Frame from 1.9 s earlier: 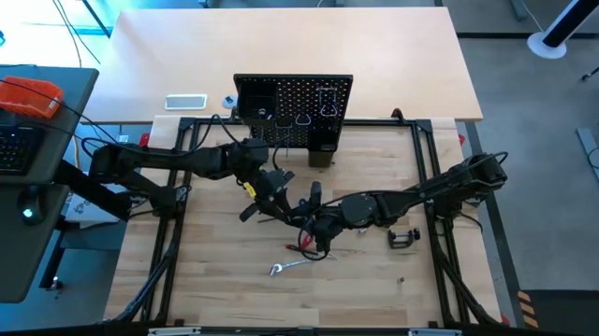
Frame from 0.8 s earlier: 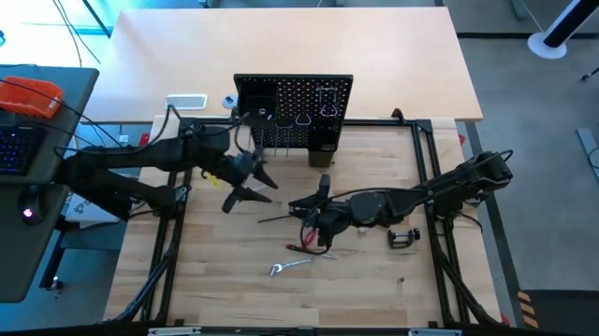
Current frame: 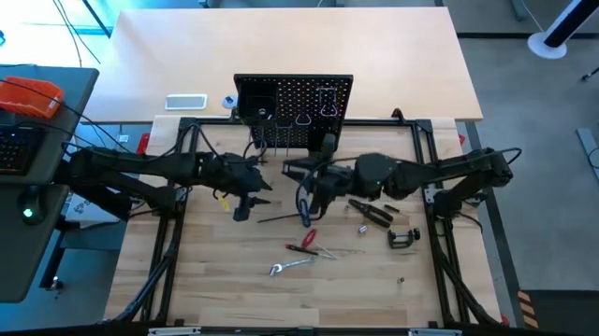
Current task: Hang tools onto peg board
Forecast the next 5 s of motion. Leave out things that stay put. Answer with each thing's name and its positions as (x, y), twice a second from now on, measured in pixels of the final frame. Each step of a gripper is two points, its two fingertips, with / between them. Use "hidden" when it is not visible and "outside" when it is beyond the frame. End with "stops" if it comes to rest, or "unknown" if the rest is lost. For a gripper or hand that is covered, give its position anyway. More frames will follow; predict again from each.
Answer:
small silver socket: (283, 168) (277, 152) (271, 135) (265, 119) (265, 116) stops
robot's left gripper: (272, 190)/(270, 202) (274, 193)/(273, 204) (276, 194)/(275, 205) (276, 195)/(276, 206) (276, 198)/(275, 209) (276, 197)/(275, 208) (276, 197)/(275, 208) (276, 197)/(275, 208) (276, 197)/(275, 208) (274, 200)/(273, 211) (268, 219)/(266, 230)
robot's right gripper: (283, 168)/(284, 161) (282, 133)/(283, 126) (275, 121)/(276, 114) (256, 114)/(257, 107) (258, 98)/(259, 91) (263, 100)/(265, 93) (263, 102)/(265, 94) (263, 104)/(264, 96) (262, 105)/(265, 92) (268, 111)/(271, 96) (298, 150)/(297, 135)

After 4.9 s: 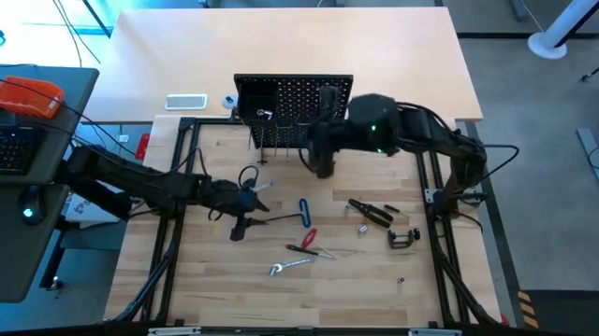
small silver socket: (273, 271) (273, 271) (273, 271) (274, 270) (274, 269) (271, 261) (267, 250) (269, 229) (273, 218) (274, 214) (275, 213)
robot's left gripper: (270, 213)/(267, 224) (262, 244)/(259, 255) (271, 267)/(267, 278) (274, 266)/(272, 277) (275, 266)/(273, 274) (275, 267)/(273, 272) (269, 250)/(267, 256) (272, 224)/(270, 231) (275, 216)/(272, 222) (276, 210)/(273, 216) (277, 210)/(274, 216)
robot's right gripper: (292, 140)/(292, 125) (312, 174)/(310, 160) (314, 184)/(311, 171) (315, 188)/(311, 175) (315, 191)/(312, 177) (318, 192)/(314, 179) (322, 200)/(318, 187) (313, 223)/(307, 212) (288, 217)/(282, 208) (276, 217)/(271, 209) (272, 215)/(268, 207)

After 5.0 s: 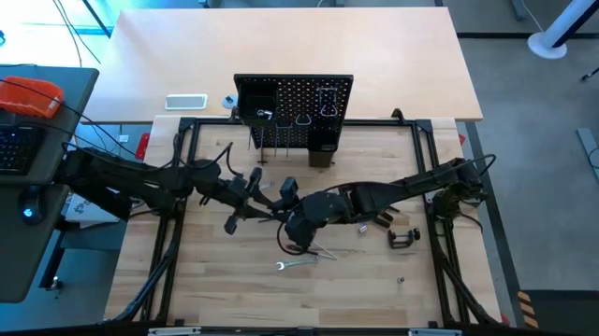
small silver socket: (275, 213) (276, 213) (274, 205) (272, 178) (268, 132) (267, 125) (266, 117) stops
robot's left gripper: (277, 210)/(274, 216) (279, 210)/(276, 216) (277, 203)/(272, 215) (273, 203)/(270, 215) (283, 212)/(280, 224) (292, 216)/(289, 227) (293, 216)/(290, 227) (293, 216)/(290, 227) (292, 216)/(290, 227) (293, 213)/(291, 224) (301, 211)/(300, 223)
robot's right gripper: (272, 215)/(268, 207) (272, 213)/(271, 209) (273, 207)/(272, 204) (274, 181)/(273, 177) (268, 125)/(268, 120) (259, 99)/(260, 94) (260, 92)/(261, 87) (260, 96)/(263, 83) (273, 99)/(276, 85) (328, 129)/(329, 114) (363, 182)/(362, 169)

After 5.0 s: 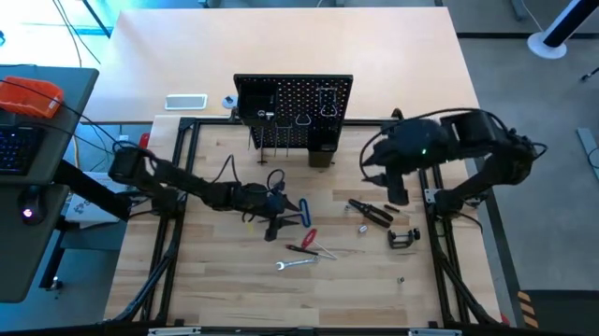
small silver socket: (347, 207) (347, 207) (347, 207) (347, 207) (347, 207) (347, 207) (347, 208) (340, 215) stops
robot's left gripper: (301, 211)/(300, 223) (323, 206)/(322, 217) (340, 202)/(339, 212) (343, 200)/(342, 210) (347, 199)/(346, 210) (350, 202)/(350, 209) (348, 212)/(348, 215) (342, 221)/(340, 224) stops
robot's right gripper: (363, 182)/(362, 169) (369, 201)/(371, 189) (377, 224)/(379, 212) (364, 232)/(367, 222) (363, 226)/(368, 218) (362, 225)/(366, 217) (359, 225)/(364, 216) (343, 227)/(345, 217) (337, 220)/(340, 210) (333, 218)/(336, 208) (334, 213)/(336, 208)

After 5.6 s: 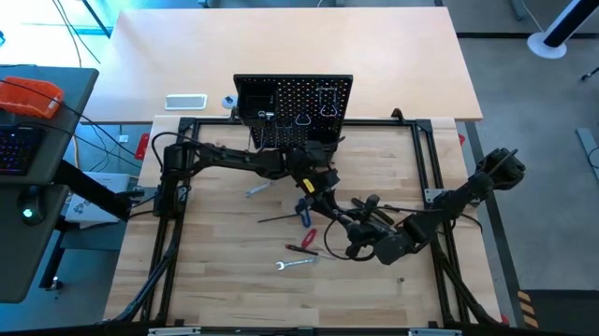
small silver socket: (269, 113) (269, 113) (269, 113) (269, 113) (269, 113) (269, 113) (269, 113) (269, 113) (269, 113) (261, 104) (258, 112)
small silver socket: (336, 217) (336, 217) (337, 217) (337, 217) (337, 217) (335, 219) (334, 220) (333, 219) (333, 219) (328, 218) (320, 199)
robot's left gripper: (338, 220)/(335, 223) (338, 217)/(335, 220) (338, 219)/(336, 221) (338, 220)/(336, 221) (335, 222)/(333, 224) (334, 223)/(332, 225) (334, 225)/(332, 226) (333, 225)/(331, 227) (335, 223)/(330, 227) (324, 211)/(318, 218) (297, 202)/(292, 212)
robot's right gripper: (333, 212)/(335, 208) (333, 212)/(335, 208) (334, 212)/(337, 206) (335, 211)/(338, 203) (331, 216)/(334, 207) (330, 218)/(333, 207) (326, 224)/(328, 213) (326, 220)/(327, 215) (326, 219)/(327, 214) (326, 219)/(327, 215) (319, 200)/(320, 195)

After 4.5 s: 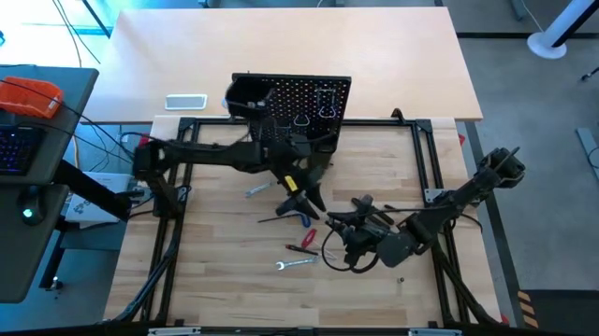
small silver socket: (328, 218) (320, 199) (317, 191) (316, 188) (307, 168) (296, 136) (282, 121) (268, 118) (253, 115) stops
robot's left gripper: (324, 211)/(318, 218) (297, 202)/(292, 212) (295, 208)/(291, 218) (287, 221)/(281, 231) (271, 247)/(265, 257) (262, 244)/(259, 252) (264, 241)/(261, 249) (264, 240)/(261, 249) (265, 240)/(262, 248) (267, 230)/(264, 239) (267, 201)/(266, 210)
robot's right gripper: (326, 219)/(327, 215) (319, 200)/(320, 195) (316, 192)/(317, 187) (316, 192)/(317, 187) (309, 176)/(310, 171) (299, 136)/(300, 130) (264, 111)/(265, 105) (246, 107)/(246, 101) (246, 106)/(247, 95) (273, 98)/(276, 84) (327, 116)/(330, 102)

